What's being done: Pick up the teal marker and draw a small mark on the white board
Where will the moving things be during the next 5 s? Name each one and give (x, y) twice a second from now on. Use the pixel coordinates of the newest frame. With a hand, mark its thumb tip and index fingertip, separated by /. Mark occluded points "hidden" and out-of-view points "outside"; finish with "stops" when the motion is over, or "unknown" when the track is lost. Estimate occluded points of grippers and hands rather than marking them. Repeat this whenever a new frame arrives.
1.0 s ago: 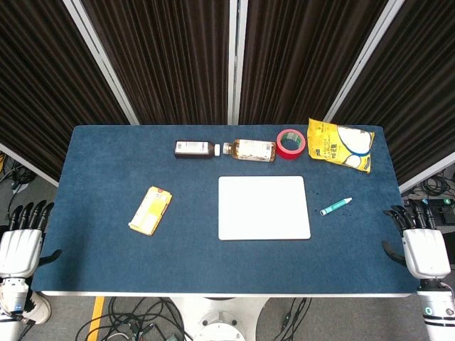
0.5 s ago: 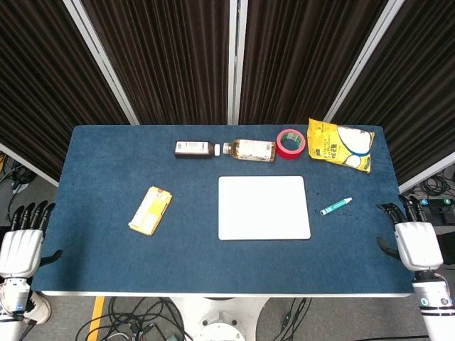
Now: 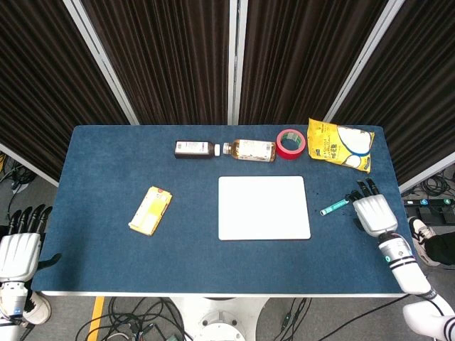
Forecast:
teal marker: (336, 207) (336, 207) (336, 207) (337, 207) (335, 207) (317, 201) (284, 196) (259, 197) (251, 196) (259, 197) (268, 195)
right robot hand: (355, 220)/(346, 198) (334, 211)/(327, 198) (327, 209)/(322, 200) (327, 210)/(322, 202) (327, 209)/(321, 200) (311, 202)/(307, 192) (281, 197)/(280, 188) (259, 197)/(260, 188) (251, 196)/(252, 187) (261, 196)/(263, 188) (271, 195)/(273, 187)

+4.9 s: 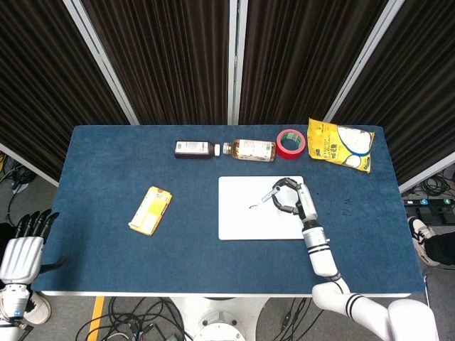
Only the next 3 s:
teal marker: (269, 195) (261, 195) (255, 198) (266, 201) (295, 193) hidden (336, 217)
right robot hand: (273, 195)/(275, 188) (264, 195)/(266, 187) (260, 199)/(261, 192) (270, 203)/(270, 195) (296, 198)/(295, 189) (319, 202)/(315, 193) (323, 209)/(314, 194)

